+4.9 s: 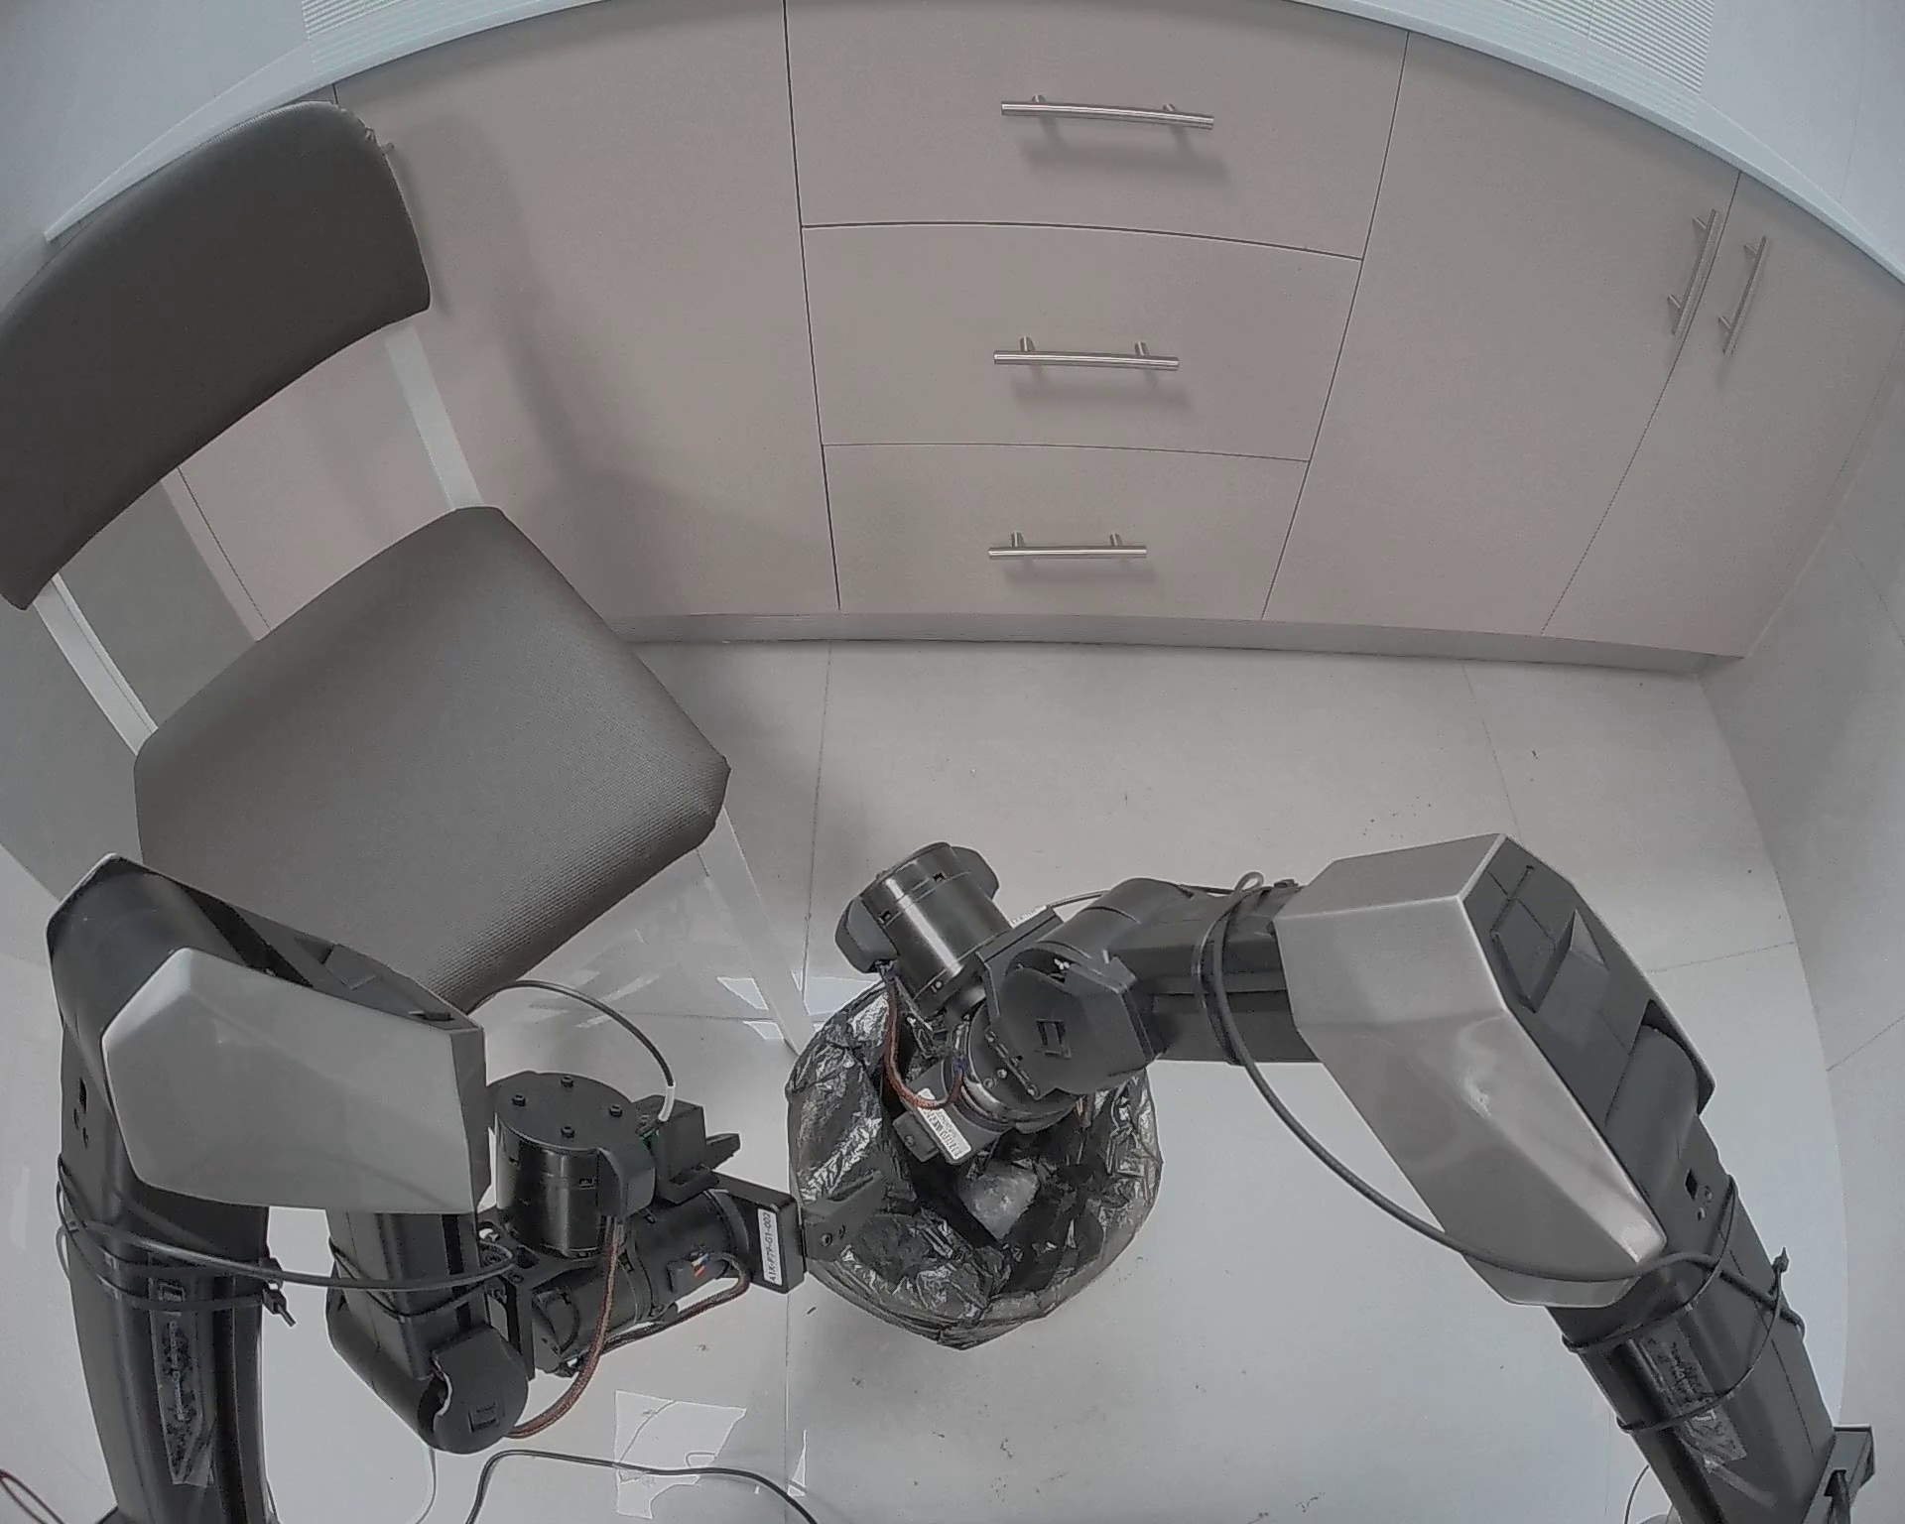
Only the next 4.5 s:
robot's left gripper: (735, 1145)/(873, 1182) (738, 1154)/(877, 1193) (657, 1000)/(813, 1061) (338, 912)/(507, 1007) (76, 1077)/(221, 1174) outside/(126, 1247) (24, 1240)/(160, 1289) (105, 1276)/(257, 1372) (85, 1276)/(229, 1350) (78, 1274)/(216, 1338)
robot's right gripper: (934, 1119)/(1057, 1031) (1019, 1002)/(1155, 910) (1345, 734)/(1492, 652) (1774, 658)/(1883, 576) outside outside outside outside (1896, 1202)/outside (1782, 1293)/(1884, 1223)

